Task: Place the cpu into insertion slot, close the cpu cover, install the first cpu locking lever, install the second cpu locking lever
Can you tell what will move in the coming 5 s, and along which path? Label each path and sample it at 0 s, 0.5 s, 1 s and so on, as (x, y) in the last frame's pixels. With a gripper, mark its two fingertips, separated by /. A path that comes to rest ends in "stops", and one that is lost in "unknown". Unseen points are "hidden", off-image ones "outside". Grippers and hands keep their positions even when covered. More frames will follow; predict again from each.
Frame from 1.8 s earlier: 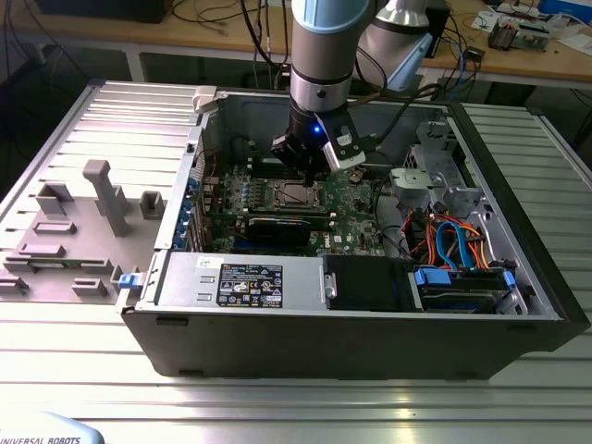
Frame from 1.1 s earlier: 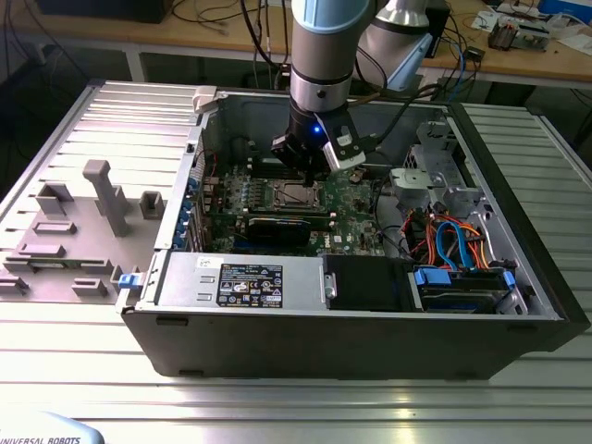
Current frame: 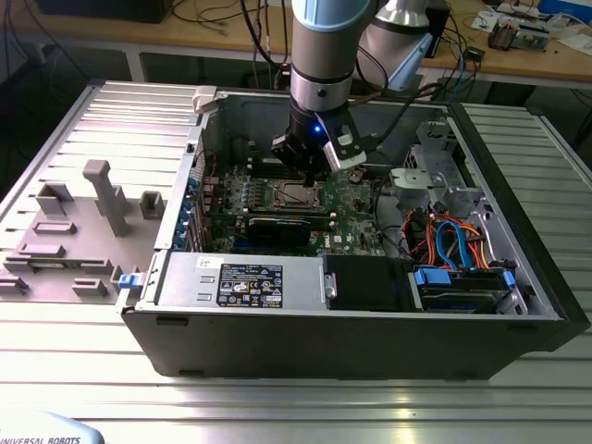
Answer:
gripper: (309, 184)/(309, 184) (309, 187)/(309, 187) (309, 187)/(309, 187) (309, 187)/(309, 187) (309, 188)/(309, 188) (309, 188)/(309, 188) (309, 188)/(309, 188) (308, 189)/(308, 189) (308, 195)/(307, 195) (304, 197)/(304, 197) (294, 198)/(293, 198)

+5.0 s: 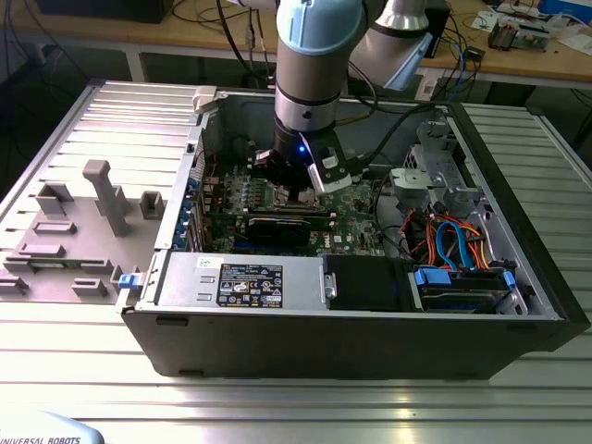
gripper: (294, 198)/(293, 198) (293, 198)/(293, 198) (293, 198)/(293, 198) (293, 199)/(292, 199) (290, 201)/(290, 201) (286, 202)/(285, 202) (285, 203)/(284, 203) (282, 204)/(282, 204) (280, 207)/(279, 207) (279, 207)/(278, 207) (275, 209)/(274, 209)

